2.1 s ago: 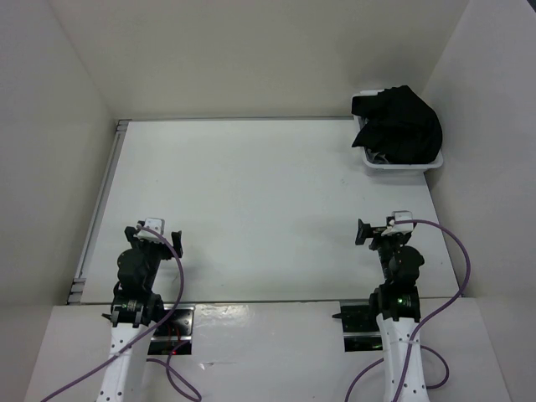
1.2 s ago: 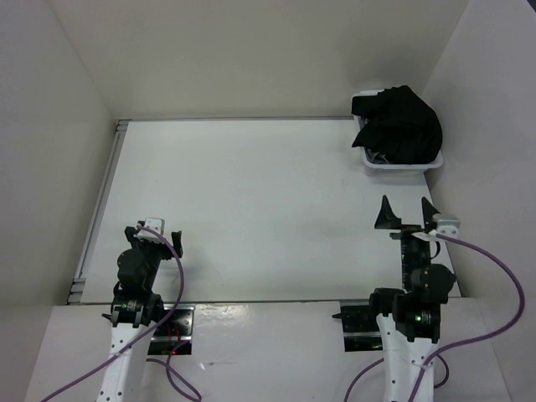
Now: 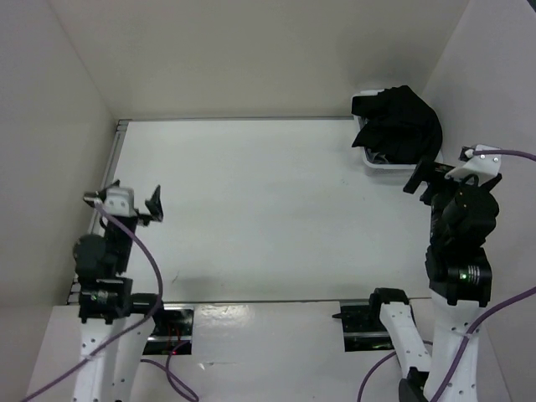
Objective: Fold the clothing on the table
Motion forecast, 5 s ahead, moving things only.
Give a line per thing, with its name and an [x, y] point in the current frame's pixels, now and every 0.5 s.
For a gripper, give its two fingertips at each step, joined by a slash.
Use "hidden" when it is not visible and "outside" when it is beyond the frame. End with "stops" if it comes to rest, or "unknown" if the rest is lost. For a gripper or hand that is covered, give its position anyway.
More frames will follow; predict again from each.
black pleated skirt: [400, 125] [400, 125] [400, 125] [400, 125] [399, 126] [382, 123] [342, 170] [307, 242] stops
robot's left gripper: [121, 178]/[158, 183] [91, 119]/[129, 123] [113, 180]/[147, 181] [104, 194]/[138, 191] [104, 201]/[137, 197] [107, 201]/[140, 198] [108, 201]/[140, 198] [110, 203]/[142, 201] [105, 205]/[138, 202] stops
robot's right gripper: [419, 163]/[459, 173] [404, 139]/[440, 141] [403, 159]/[431, 164] [397, 142]/[423, 146] [393, 145]/[394, 145] [413, 88]/[413, 88] [327, 140]/[346, 121] [298, 198]/[316, 178] [280, 214]/[295, 194] [275, 214]/[287, 198] [270, 210]/[283, 197]

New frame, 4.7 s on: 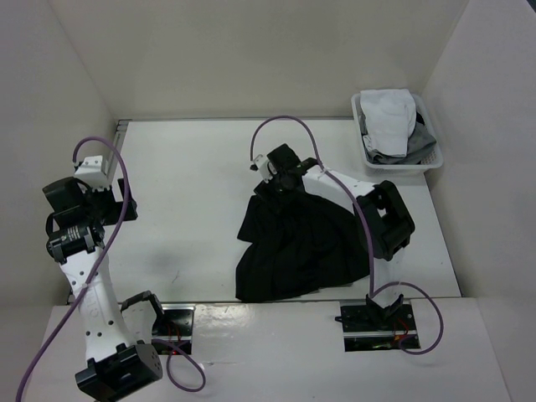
black pleated skirt: [307, 242] [305, 242] [305, 242] [303, 242] [291, 236] [268, 222] [245, 209] [238, 224] [261, 238] [280, 234] [282, 230]
robot's left gripper: [101, 206]/[135, 202] [101, 207]/[134, 202] [101, 207]/[134, 202] [101, 207]/[134, 202] [101, 207]/[134, 202] [101, 207]/[134, 202] [100, 206]/[134, 202] [96, 208]/[130, 202] [96, 207]/[130, 202] [99, 206]/[133, 202] [134, 195]/[164, 205]
robot's right gripper: [271, 211]/[284, 196] [273, 207]/[286, 195] [275, 199]/[289, 188] [272, 202]/[285, 191] [276, 206]/[279, 203] [272, 180]/[272, 180] [230, 148]/[230, 148] [202, 189]/[202, 189] [282, 174]/[282, 174] [303, 180]/[303, 180] [316, 179]/[316, 179]

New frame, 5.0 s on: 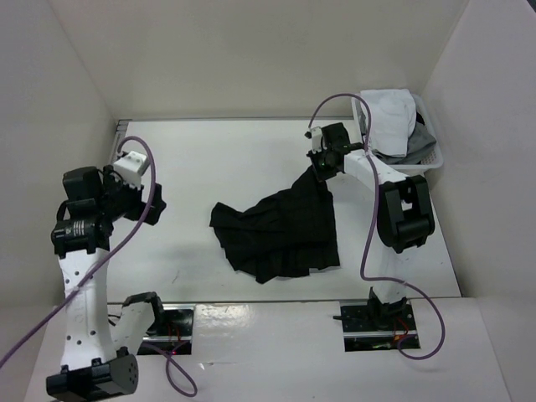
black pleated skirt: [282, 229] [282, 229] [282, 229] [282, 229] [282, 229] [282, 229] [282, 229] [282, 229] [282, 229] [276, 211] [252, 207]
robot's left gripper: [136, 192]/[166, 203] [170, 177]/[194, 196] [213, 164]/[233, 187] [267, 202]/[277, 229] [307, 220]/[314, 250] [299, 225]/[307, 253] [302, 221]/[311, 248] [303, 222]/[312, 249] [312, 225]/[312, 225] [260, 149]/[260, 149] [184, 186]/[208, 192]
robot's right gripper: [316, 179]/[316, 179] [322, 182]/[322, 182] [323, 185]/[323, 185] [318, 183]/[337, 177] [357, 176]/[379, 176] [369, 183]/[392, 185] [367, 188]/[390, 190] [366, 191]/[389, 193] [369, 192]/[382, 192] [365, 192]/[378, 192] [347, 196]/[366, 194]

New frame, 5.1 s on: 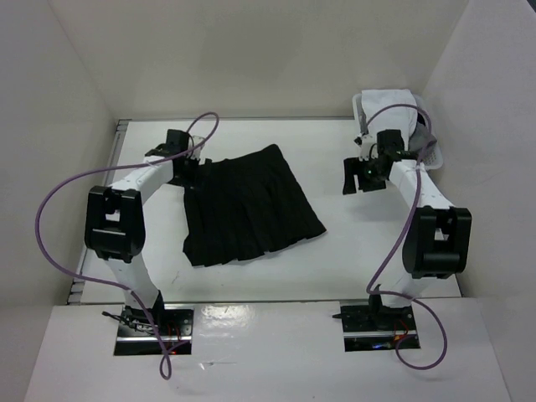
robot's left gripper: [179, 184]/[204, 189] [152, 168]/[178, 167] [153, 183]/[178, 182] [155, 188]/[179, 188] [155, 191]/[180, 190] [156, 190]/[180, 190] [175, 189]/[197, 190] [181, 173]/[194, 173] [177, 172]/[189, 172] [180, 172]/[188, 172] [188, 175]/[188, 175]
robot's right gripper: [343, 192]/[362, 190] [301, 177]/[312, 172] [277, 148]/[287, 143] [268, 157]/[279, 152] [270, 150]/[280, 145] [271, 155]/[280, 152] [276, 155]/[276, 155] [276, 156]/[276, 156] stops

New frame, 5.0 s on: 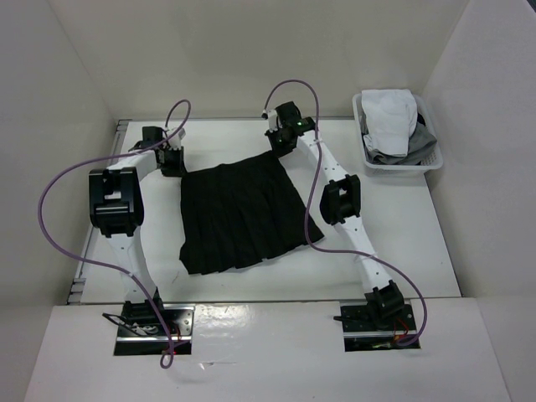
black pleated skirt: [245, 214] [240, 183] [244, 208] [248, 224] [252, 221] stops
robot's left gripper: [188, 175]/[188, 175] [177, 136]/[177, 136] [161, 151]/[161, 151] [161, 184]/[161, 184] [188, 175]/[188, 175] [206, 161]/[206, 161] [196, 152]/[215, 158] [202, 168]/[220, 172] [204, 172]/[220, 175] stops
robot's right gripper: [274, 158]/[274, 158] [287, 126]/[287, 126] [315, 147]/[315, 147] [329, 170]/[329, 170] [313, 167]/[313, 167] [310, 168]/[310, 168] [309, 158]/[323, 152] [308, 159]/[320, 154] [307, 161]/[319, 156] [307, 165]/[318, 161] [304, 171]/[314, 167]

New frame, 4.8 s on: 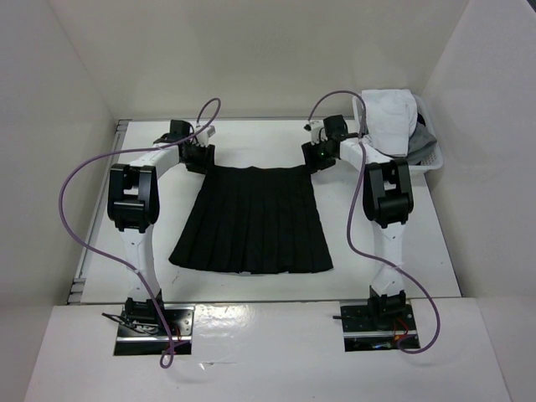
black pleated skirt: [255, 222] [255, 221] [256, 211] [258, 203] [269, 204] [277, 205] [279, 205] [279, 205] [273, 210] [268, 216] [264, 221]
robot's left gripper: [207, 172]/[217, 174] [209, 173]/[215, 175] [212, 172]/[213, 172] [212, 152]/[213, 153] [195, 153]/[203, 157] [230, 188]/[243, 197] [234, 182]/[248, 191] [240, 181]/[256, 190] [228, 193]/[245, 201] [217, 216]/[235, 224] [208, 184]/[229, 193]
robot's right gripper: [306, 172]/[316, 168] [301, 172]/[310, 168] [305, 169]/[305, 169] [312, 155]/[312, 155] [318, 148]/[318, 148] [309, 170]/[320, 163] [310, 175]/[322, 168] stops

